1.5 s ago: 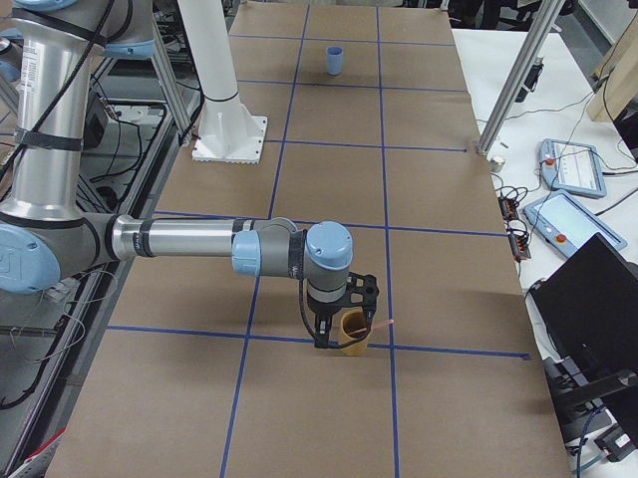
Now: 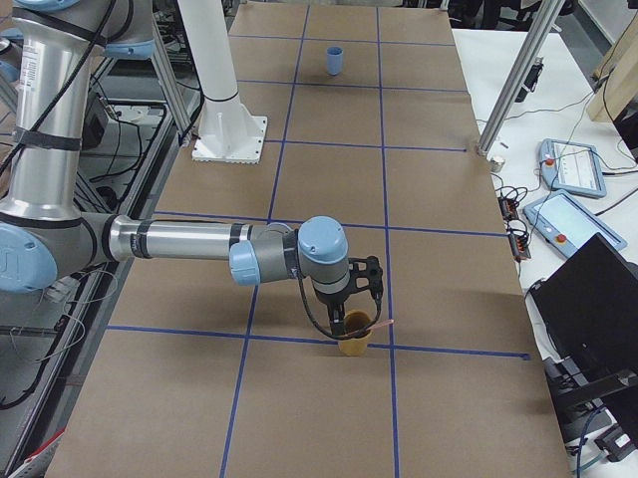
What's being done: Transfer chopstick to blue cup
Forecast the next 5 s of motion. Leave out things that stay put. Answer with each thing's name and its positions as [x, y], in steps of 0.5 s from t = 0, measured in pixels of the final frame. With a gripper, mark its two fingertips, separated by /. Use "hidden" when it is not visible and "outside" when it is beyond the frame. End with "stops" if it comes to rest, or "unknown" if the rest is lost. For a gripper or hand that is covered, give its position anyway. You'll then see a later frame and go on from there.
blue cup: [334, 61] [334, 61] [334, 61] [334, 61] [334, 61] [334, 61] [335, 62] [343, 70] [349, 84] [344, 104] [339, 124]
robot's left gripper: outside outside [358, 17]/[356, 23] [345, 37]/[341, 44] [338, 44]/[334, 51] [337, 51]/[334, 56] [335, 58]/[334, 60] [338, 58]/[338, 59] [350, 84]/[350, 84] [339, 117]/[339, 117] [337, 126]/[337, 127]
robot's right gripper: [337, 294]/[340, 329] [352, 265]/[355, 298] [357, 241]/[358, 270] [357, 237]/[357, 266] stops

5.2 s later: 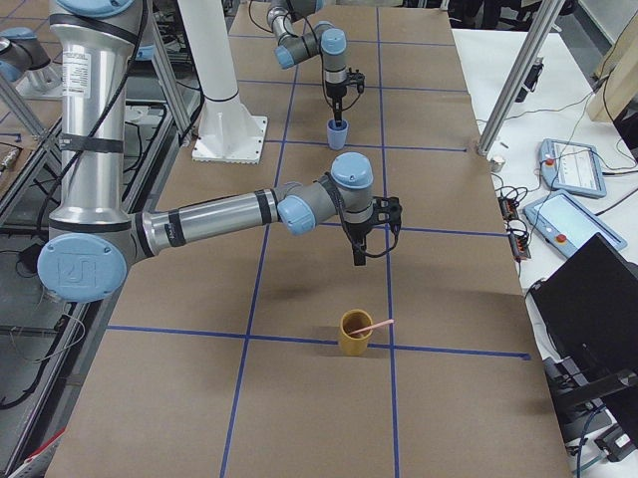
pink chopstick: [370, 328] [370, 328] [370, 328] [370, 328] [370, 328] [369, 324] [371, 307] [394, 274] [387, 215] [377, 151] [365, 128]
robot's left gripper: [338, 123]/[338, 128] [351, 91]/[352, 102] [374, 43]/[369, 53] [375, 24]/[367, 34] [374, 24]/[366, 33] [374, 24]/[366, 33] [374, 24]/[366, 34] [374, 24]/[366, 33] outside/[373, 7] outside outside
robot's right gripper: [360, 235]/[361, 263] [369, 232]/[371, 262] [376, 263]/[383, 295] [386, 294]/[392, 328] [394, 313]/[395, 343] [395, 320]/[395, 327] [397, 301]/[397, 304] [411, 272]/[411, 275] [433, 202]/[433, 205] [414, 138]/[413, 141] [378, 112]/[377, 114]

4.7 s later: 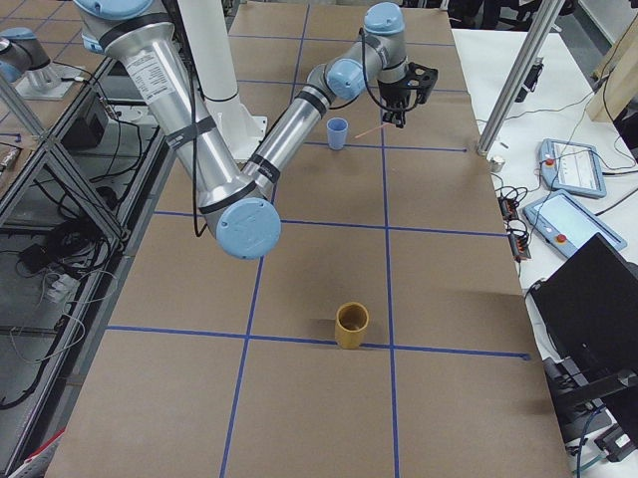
pink chopstick: [373, 129] [360, 127] [348, 125] [339, 124] stops
robot's right gripper: [401, 126]/[400, 128] [370, 110]/[368, 111] [361, 112]/[360, 114] [353, 116]/[351, 119] [372, 102]/[362, 117] [409, 119]/[407, 138] [413, 197]/[420, 223] [374, 272]/[377, 305] [360, 291]/[361, 325] stops

